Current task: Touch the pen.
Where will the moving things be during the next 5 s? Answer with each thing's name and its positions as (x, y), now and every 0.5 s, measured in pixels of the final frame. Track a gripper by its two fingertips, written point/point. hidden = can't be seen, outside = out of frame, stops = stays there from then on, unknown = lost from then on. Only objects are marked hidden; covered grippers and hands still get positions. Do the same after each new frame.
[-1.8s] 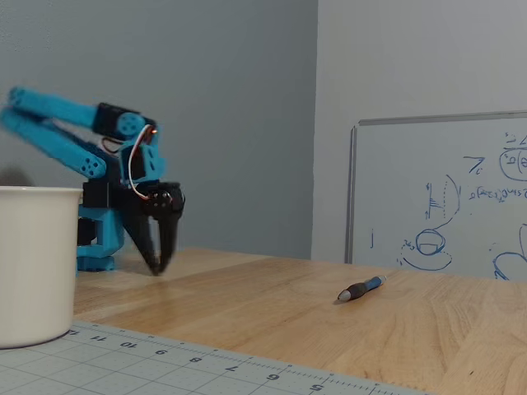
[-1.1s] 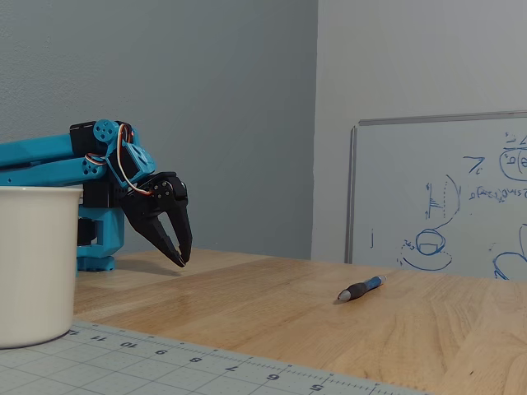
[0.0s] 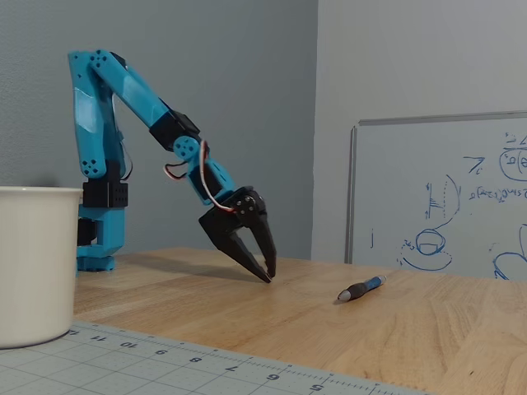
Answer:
black robot gripper: (268, 282)/(273, 276) (277, 282)/(281, 276) (227, 222)/(232, 218) (239, 188)/(244, 184) (293, 220)/(299, 216) (295, 265)/(302, 263) (303, 272)/(309, 270) (326, 240)/(332, 237) (332, 261)/(337, 258) (344, 270)/(349, 267) (357, 245)/(362, 240)

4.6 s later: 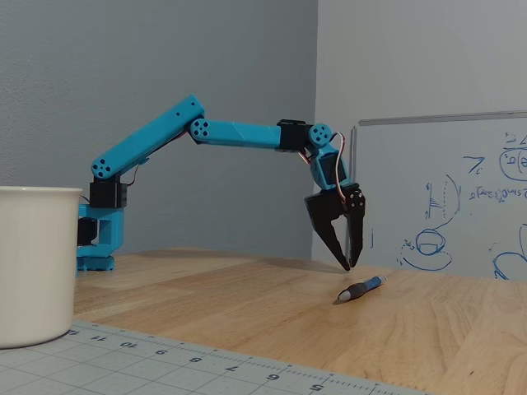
black robot gripper: (348, 270)/(352, 267) (360, 239)/(365, 234) (379, 246)/(384, 241) (382, 266)/(387, 261) (374, 277)/(379, 273) (369, 278)/(374, 274) (368, 279)/(374, 275) (367, 281)/(373, 277) stops

